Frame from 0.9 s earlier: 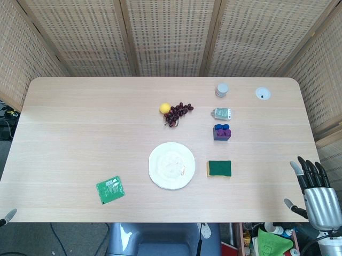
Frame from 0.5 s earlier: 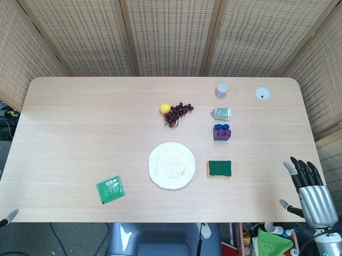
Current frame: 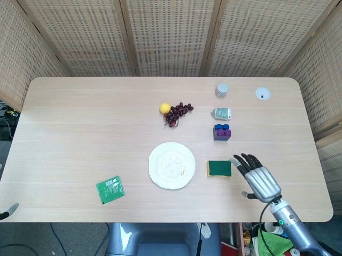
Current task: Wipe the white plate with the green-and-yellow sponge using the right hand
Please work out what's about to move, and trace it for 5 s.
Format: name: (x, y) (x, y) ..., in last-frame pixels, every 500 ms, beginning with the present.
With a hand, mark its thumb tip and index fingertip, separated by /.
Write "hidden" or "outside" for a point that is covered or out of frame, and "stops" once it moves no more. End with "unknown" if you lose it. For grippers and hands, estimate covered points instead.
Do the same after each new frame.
green-and-yellow sponge: (219, 169) (219, 169) (219, 169) (217, 168) (207, 167) (188, 170) (180, 169) (174, 169) (176, 171) (178, 173) (175, 170)
right robot hand: (242, 193)/(230, 159) (229, 182)/(214, 153) (219, 179)/(204, 154) (214, 177)/(202, 158) (203, 177)/(193, 160) (183, 177)/(175, 162) (175, 177)/(167, 162) (170, 177)/(162, 162) (171, 178)/(163, 165) (172, 180)/(165, 168) (169, 177)/(162, 165)

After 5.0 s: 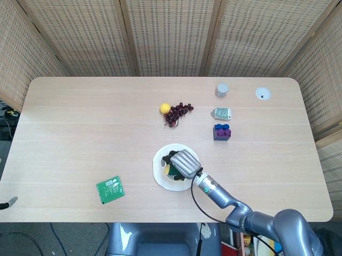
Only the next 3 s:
green-and-yellow sponge: (175, 170) (177, 172) (178, 175) (183, 165) (204, 160) (223, 163) (224, 165)
right robot hand: (169, 177)/(162, 165) (172, 179)/(165, 167) (174, 182)/(167, 171) (178, 172)/(172, 161) (199, 167)/(193, 154) (222, 173)/(210, 149) (227, 179)/(216, 146)

